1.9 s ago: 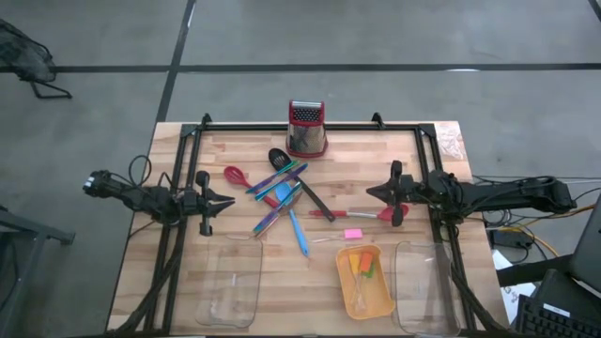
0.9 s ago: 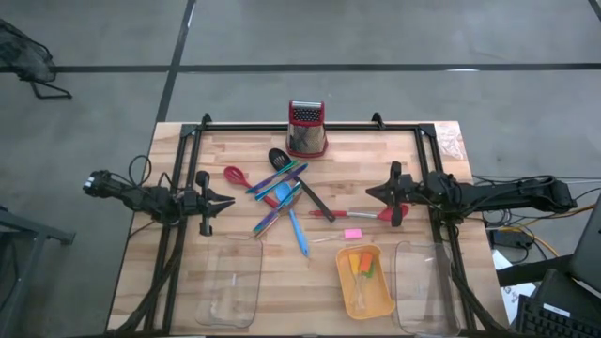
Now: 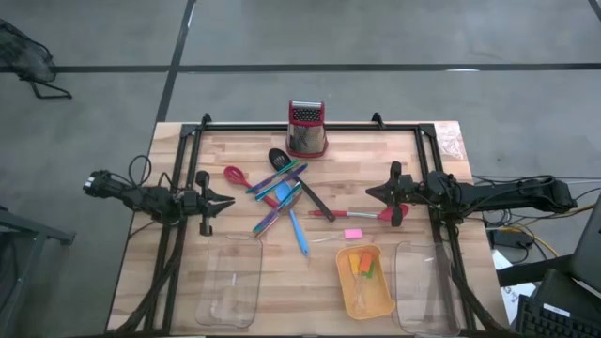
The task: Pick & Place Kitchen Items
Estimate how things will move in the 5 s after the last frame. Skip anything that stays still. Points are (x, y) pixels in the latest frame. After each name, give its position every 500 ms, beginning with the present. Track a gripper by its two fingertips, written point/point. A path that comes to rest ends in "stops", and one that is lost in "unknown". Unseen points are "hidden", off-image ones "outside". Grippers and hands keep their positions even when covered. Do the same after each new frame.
iridescent knife with green handle: (271, 177) (271, 177) (271, 177) (271, 177) (271, 177) (271, 177) (271, 177) (273, 177) (275, 177) (273, 181) (260, 196)
robot's left gripper: (235, 200)/(235, 203) (235, 200)/(235, 203) (234, 199)/(235, 202) (238, 194)/(239, 198) (248, 179)/(254, 188) (255, 170)/(261, 177) (262, 178)/(267, 185) (264, 182)/(269, 188) (266, 184)/(268, 186) (267, 184)/(267, 184) (254, 185)/(254, 185)

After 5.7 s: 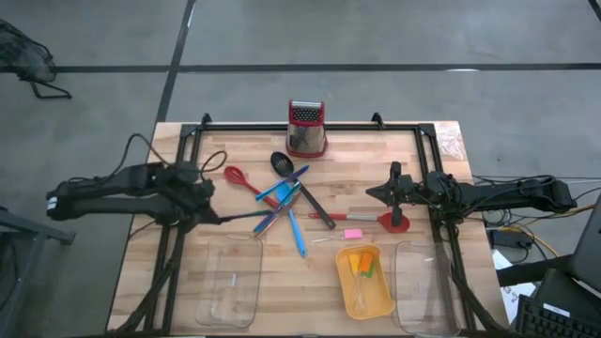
iridescent knife with green handle: (242, 216) (228, 231) (228, 259) (230, 287) (242, 292) (262, 265) (252, 277) (242, 288) (233, 291) (225, 287) (221, 286)
robot's left gripper: (218, 221)/(218, 221) (207, 235)/(207, 235) (204, 259)/(204, 259) (207, 280)/(207, 280) (220, 282)/(220, 283) (245, 266)/(245, 267) (245, 272)/(245, 272) (234, 276)/(234, 276) (203, 275)/(203, 275) (209, 277)/(209, 277) (210, 273)/(209, 278)

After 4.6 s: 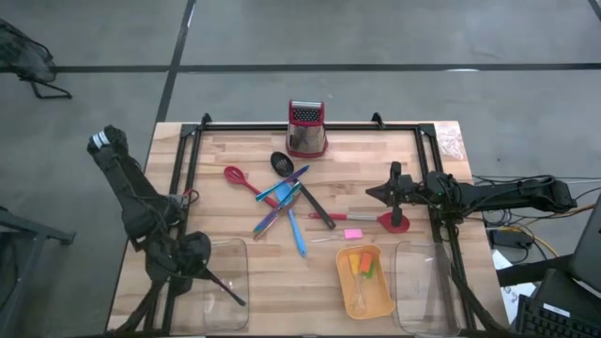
robot's left gripper: (210, 277)/(210, 278) (210, 273)/(209, 278) (224, 252)/(224, 259) (242, 221)/(243, 228) (252, 189)/(257, 197) (264, 180)/(269, 189) (266, 179)/(272, 187) (267, 181)/(272, 189) (267, 185)/(272, 194) stops

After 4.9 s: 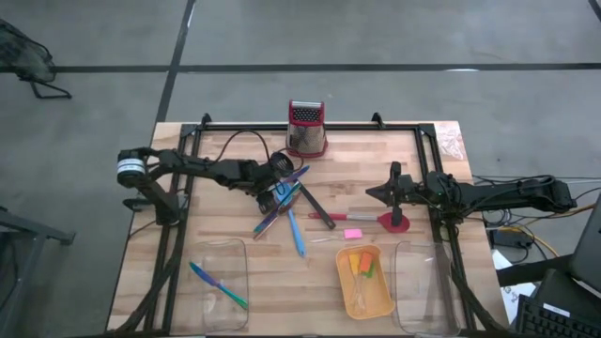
iridescent knife with blue handle: (285, 183) (284, 182) (284, 182) (281, 188) (267, 222) (249, 249) (231, 276) (223, 286) (223, 291) (232, 289) (238, 285)
robot's left gripper: (268, 186)/(272, 195) (269, 189)/(270, 191) (268, 188)/(269, 190) (264, 192)/(265, 195) (239, 229)/(240, 232) (211, 274)/(210, 277) (211, 264)/(209, 268) (206, 263)/(204, 266) (209, 265)/(206, 269) (214, 262)/(210, 270) (228, 250)/(228, 260)

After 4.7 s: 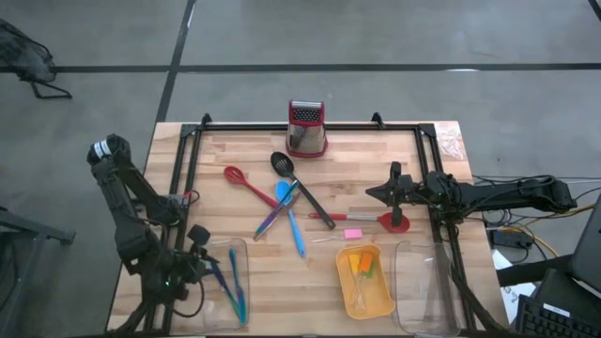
robot's left gripper: (219, 263)/(216, 271) (233, 238)/(235, 247) (254, 203)/(258, 210) (267, 194)/(270, 200) (268, 204)/(271, 210) (285, 205)/(288, 211) (284, 206)/(287, 212) (279, 203)/(282, 208) (276, 203)/(280, 208) (277, 209)/(280, 214) (274, 213)/(277, 218)

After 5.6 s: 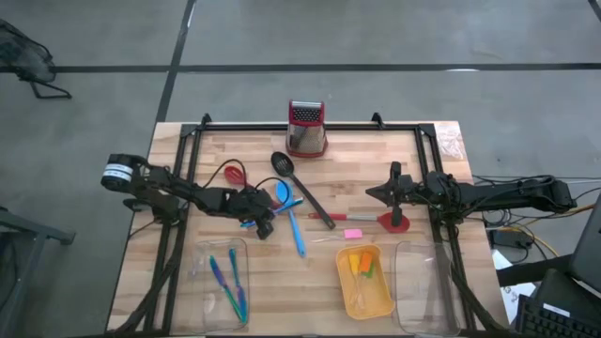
iridescent knife with teal handle: (272, 212) (273, 212) (273, 213) (254, 234) (234, 256) (225, 278) (226, 287) (227, 288) (227, 290) (229, 295) (230, 296)
robot's left gripper: (275, 213)/(276, 215) (276, 212)/(276, 213) (277, 213)/(277, 214) (265, 233)/(265, 234) (231, 250)/(231, 250) (219, 286)/(218, 286) (226, 286)/(224, 287) (231, 283)/(230, 285) (223, 294)/(222, 295) (224, 296)/(223, 298) (229, 295)/(221, 303)

